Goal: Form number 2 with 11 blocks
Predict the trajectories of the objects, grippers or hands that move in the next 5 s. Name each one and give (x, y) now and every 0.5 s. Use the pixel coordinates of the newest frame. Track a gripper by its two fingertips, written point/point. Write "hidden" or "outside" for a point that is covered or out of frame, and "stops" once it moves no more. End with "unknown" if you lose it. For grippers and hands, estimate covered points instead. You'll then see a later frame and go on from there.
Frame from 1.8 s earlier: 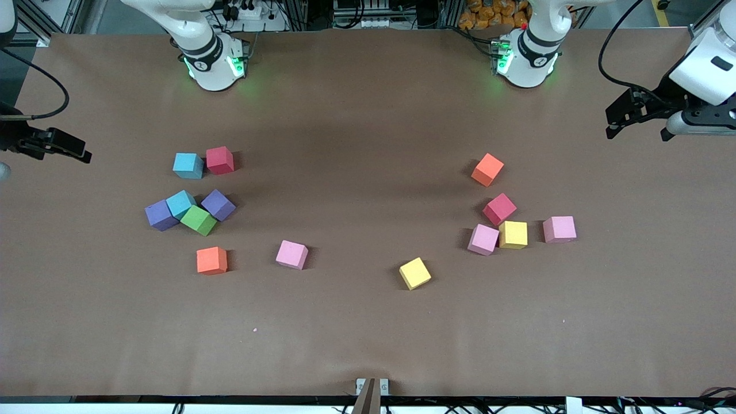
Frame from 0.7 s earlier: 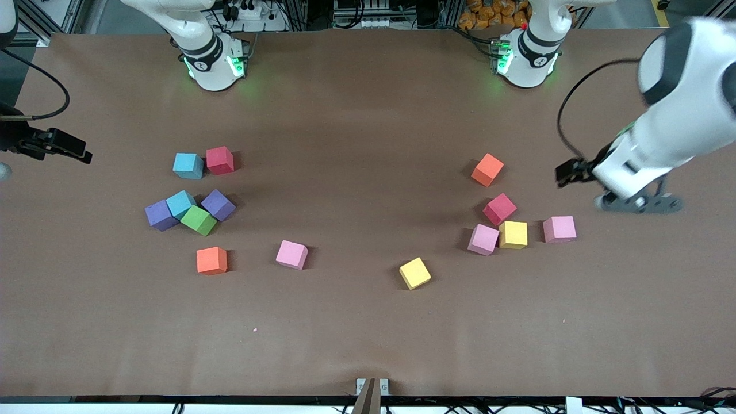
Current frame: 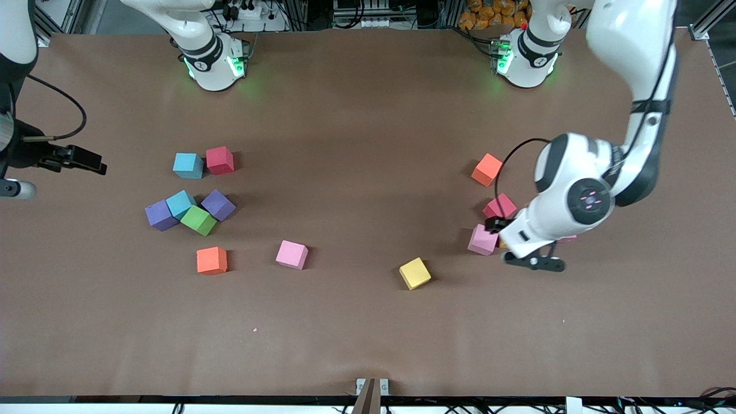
pink cube: (483, 239) (483, 239) hidden hidden hidden (480, 236) hidden hidden (367, 147) (363, 139) (360, 132)
green cube: (199, 220) (199, 220) (199, 220) (199, 220) (199, 220) (199, 220) (197, 224) (197, 228) (195, 230) (187, 231) (187, 231)
robot's left gripper: (492, 232)/(527, 237) (469, 245)/(501, 250) (468, 246)/(500, 251) (463, 242)/(494, 249) (463, 240)/(493, 247) (465, 238)/(491, 244) (450, 224)/(470, 225) (396, 185)/(414, 184) (358, 148)/(374, 147) (351, 132)/(367, 132) (342, 140)/(370, 136)
robot's right gripper: (63, 168)/(104, 170) (90, 194)/(129, 195) (136, 229)/(171, 222) (157, 238)/(185, 222) (175, 235)/(197, 212) (183, 231)/(203, 208) (181, 236)/(202, 214) (183, 237)/(202, 216) (187, 235)/(199, 221) (179, 235)/(191, 221) (174, 235)/(186, 221)

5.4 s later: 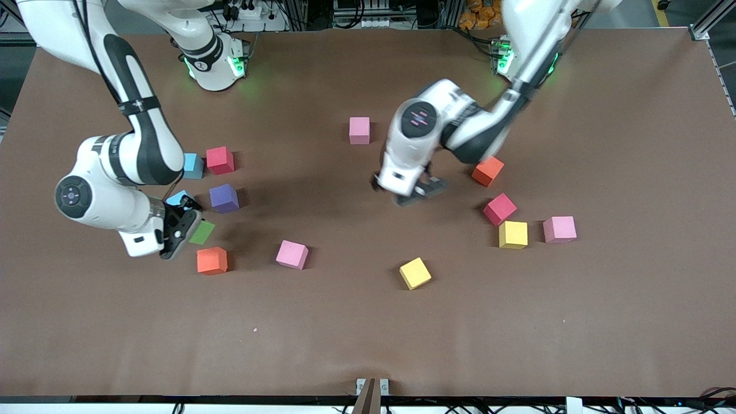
green cube: (200, 231) (234, 219) (271, 198) (311, 165) (332, 144) (330, 142) (333, 138) (332, 137) (337, 132) stops
robot's left gripper: (385, 190)/(414, 178) (483, 250)/(506, 227) (547, 272)/(566, 246) (548, 265)/(572, 242) (542, 260)/(567, 238) (534, 258)/(559, 237) (521, 252)/(550, 238) (505, 248)/(536, 241) (497, 245)/(528, 241) (499, 238)/(530, 235) (504, 236)/(525, 232)
robot's right gripper: (191, 236)/(201, 220) (223, 229)/(229, 210) (265, 210)/(268, 192) (315, 173)/(314, 157) (331, 154)/(329, 139) (329, 150)/(327, 136) (332, 147)/(330, 132) (331, 146)/(329, 132) (337, 141)/(335, 127) stops

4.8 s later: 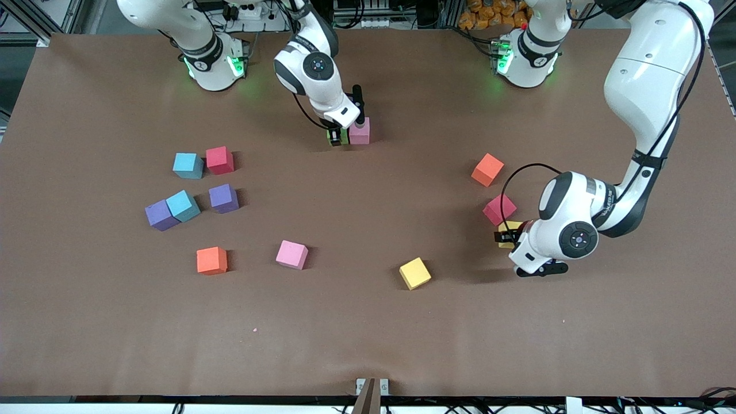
yellow cube: (513, 235) (515, 236) (528, 237) (520, 226) (514, 219) (510, 215) (508, 212) (488, 207) (466, 202) (454, 201) (433, 196)
robot's left gripper: (502, 236)/(529, 233) (508, 237)/(526, 233) (522, 238)/(541, 232) (513, 228)/(532, 220) (506, 222)/(524, 213) (504, 222)/(520, 210) (508, 223)/(521, 208) (485, 216)/(497, 200) (462, 209)/(472, 194) (452, 211)/(459, 195) (432, 206)/(435, 189)
robot's right gripper: (337, 142)/(336, 128) (338, 142)/(337, 127) (338, 142)/(337, 127) (337, 146)/(335, 122) (337, 143)/(336, 118) (332, 143)/(332, 116) (286, 165)/(296, 137) (218, 200)/(240, 175) (202, 199)/(230, 183) (205, 201)/(233, 191) (207, 202)/(235, 192)

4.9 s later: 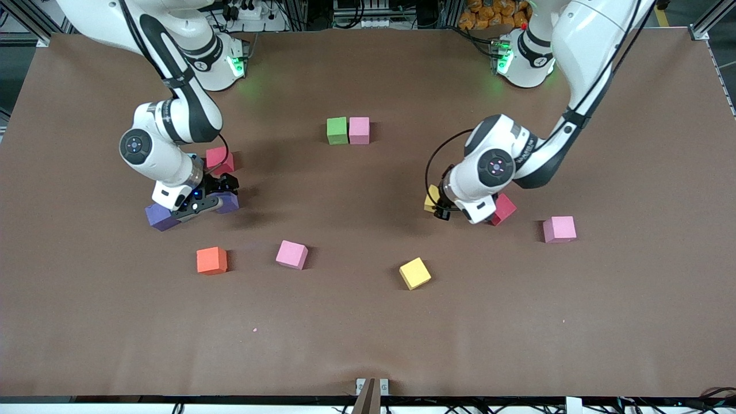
yellow cube: (437, 199) (411, 180) (395, 160) (375, 132) (380, 128) (380, 122) (377, 120) (374, 124) stops
purple cube: (224, 199) (224, 199) (224, 199) (226, 200) (225, 201) (224, 201) (224, 201) (224, 201) (224, 201) (224, 201) (252, 204)
robot's left gripper: (436, 208)/(439, 191) (410, 187)/(411, 171) (396, 168)/(394, 151) (375, 137)/(373, 122) (380, 135)/(378, 120) (379, 127)/(378, 112) (376, 126)/(374, 111) (374, 130)/(373, 116) (372, 134)/(370, 115) (372, 134)/(371, 108) (384, 150)/(381, 123)
robot's right gripper: (207, 202)/(234, 192) (210, 201)/(237, 191) (211, 202)/(238, 193) (219, 202)/(236, 197) (218, 203)/(234, 196) (216, 203)/(232, 196) (216, 203)/(232, 196) (216, 203)/(232, 196) (216, 203)/(232, 196) (216, 203)/(233, 196) (242, 206)/(259, 200)

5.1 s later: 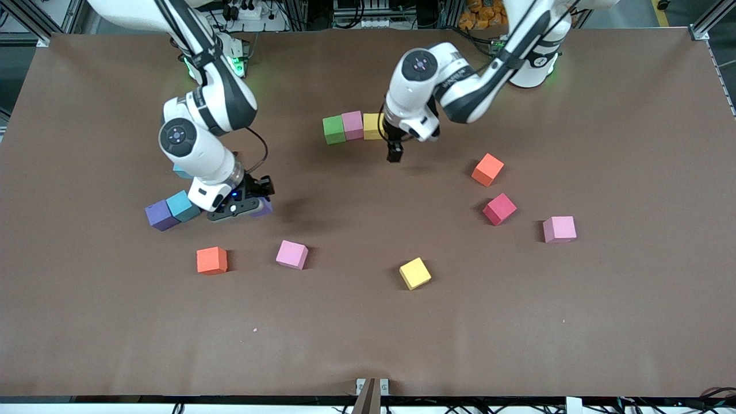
purple cube: (259, 205) (309, 186) (333, 174) (357, 161) (370, 151) hidden hidden hidden hidden (370, 145) (370, 145)
red cube: (499, 209) (499, 209) (499, 209) (499, 209) (499, 209) (499, 209) (499, 209) (499, 209) (499, 209) (498, 209) (483, 217)
robot's left gripper: (391, 160)/(387, 132) (438, 202)/(434, 171) (485, 219)/(483, 187) (516, 222)/(523, 192) (513, 225)/(529, 201) (494, 226)/(513, 206) (492, 225)/(512, 205) (499, 226)/(518, 205) (493, 222)/(512, 202) (491, 219)/(507, 203) (484, 226)/(497, 213)
robot's right gripper: (250, 204)/(268, 199) (301, 184)/(319, 184) (357, 163)/(374, 164) (366, 157)/(382, 158) (363, 152)/(379, 153) (364, 149)/(380, 150) (365, 146)/(381, 146) (363, 146)/(379, 146) (360, 146)/(380, 146) (356, 150)/(384, 151) (314, 181)/(346, 178)

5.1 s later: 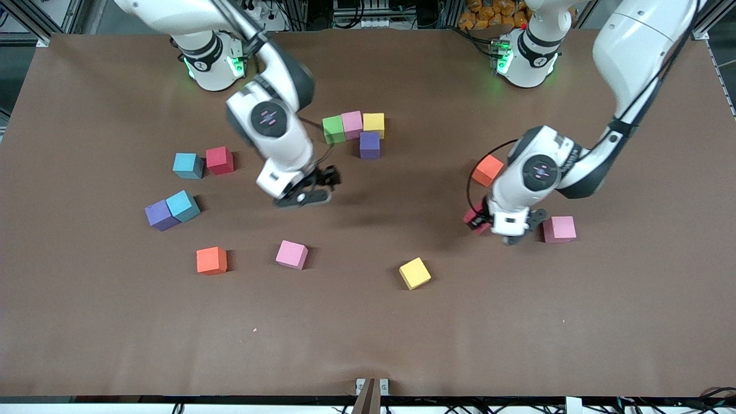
red cube: (480, 219) (437, 205) (398, 190) (380, 177) (376, 169) (372, 165) stops
robot's left gripper: (472, 224)/(486, 212) (415, 208)/(434, 202) (378, 190)/(397, 189) (366, 175)/(385, 176) (365, 168)/(383, 168) (362, 162)/(380, 163) (359, 166)/(385, 165) (370, 197)/(400, 190) (445, 251)/(472, 233) (523, 277)/(547, 254) (564, 283)/(588, 261)
robot's right gripper: (298, 194)/(330, 189) (252, 227)/(283, 220) (256, 244)/(286, 244) (258, 254)/(286, 260) (268, 257)/(296, 264) (275, 257)/(303, 264) (273, 258)/(301, 266) (272, 258)/(300, 266) (270, 255)/(299, 263) (275, 248)/(303, 258) (281, 249)/(301, 256)

